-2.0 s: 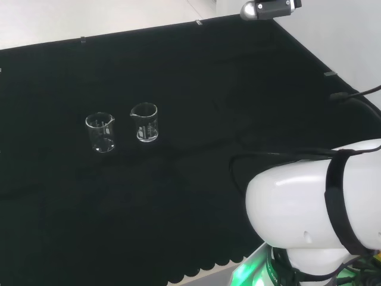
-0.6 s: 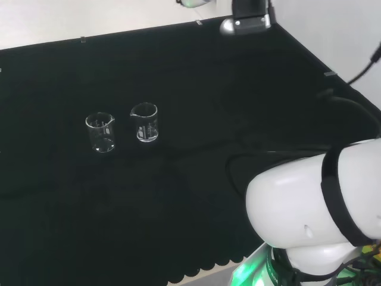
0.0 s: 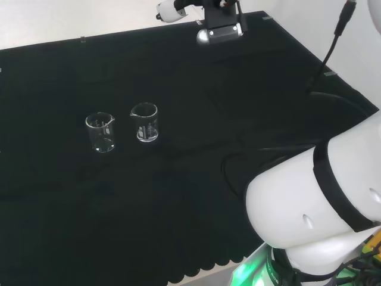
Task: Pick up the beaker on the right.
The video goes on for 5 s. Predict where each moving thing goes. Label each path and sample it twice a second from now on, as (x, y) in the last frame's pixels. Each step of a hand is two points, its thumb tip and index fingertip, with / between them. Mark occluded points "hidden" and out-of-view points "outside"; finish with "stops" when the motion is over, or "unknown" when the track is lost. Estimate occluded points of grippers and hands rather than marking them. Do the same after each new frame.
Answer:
robot hand: (158, 14)/(170, 0) (167, 23)/(179, 0) (171, 33)/(184, 8) (175, 43)/(189, 15) (179, 53)/(191, 23) (182, 64)/(182, 33) (175, 84)/(173, 55) (168, 98)/(164, 69) (163, 106)/(158, 76) (160, 110)/(154, 81) (158, 115)/(151, 85)

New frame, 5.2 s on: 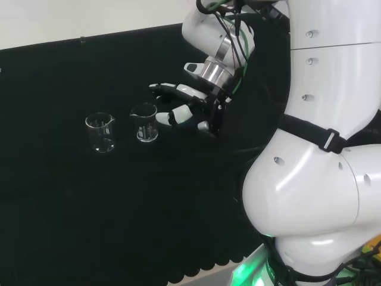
robot hand: (157, 117)/(149, 87) (156, 120)/(149, 90) (155, 124)/(148, 94) (152, 126)/(144, 95) (149, 127)/(139, 96) (146, 128)/(136, 99) (144, 128)/(135, 102) (142, 128)/(134, 102) (141, 127)/(133, 101) (142, 126)/(134, 99) (141, 125)/(131, 99)

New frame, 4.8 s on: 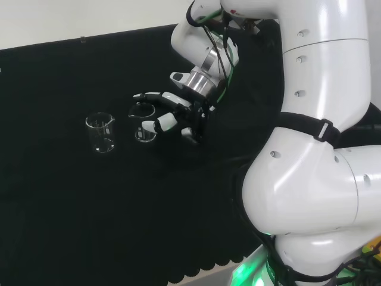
clear glass beaker: (143, 122) (143, 123) (143, 123) (142, 123) (142, 123) (150, 122) (144, 119) (143, 117) (142, 115) (142, 113) (144, 111)
robot hand: (142, 124)/(133, 97) (138, 127)/(127, 102) (138, 127)/(129, 110) (137, 128)/(129, 112) (136, 127)/(129, 112) (143, 123)/(137, 111) (135, 126)/(136, 108) (134, 125)/(135, 106) (133, 123)/(134, 104) (132, 122)/(133, 102) (135, 118)/(135, 100)

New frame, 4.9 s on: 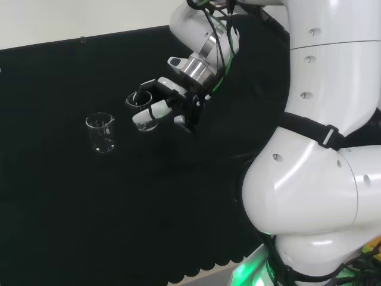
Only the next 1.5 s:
clear glass beaker: (142, 111) (152, 108) (156, 105) (155, 104)
robot hand: (133, 119)/(133, 100) (143, 115)/(143, 97) (148, 113)/(147, 94) (147, 112)/(146, 93)

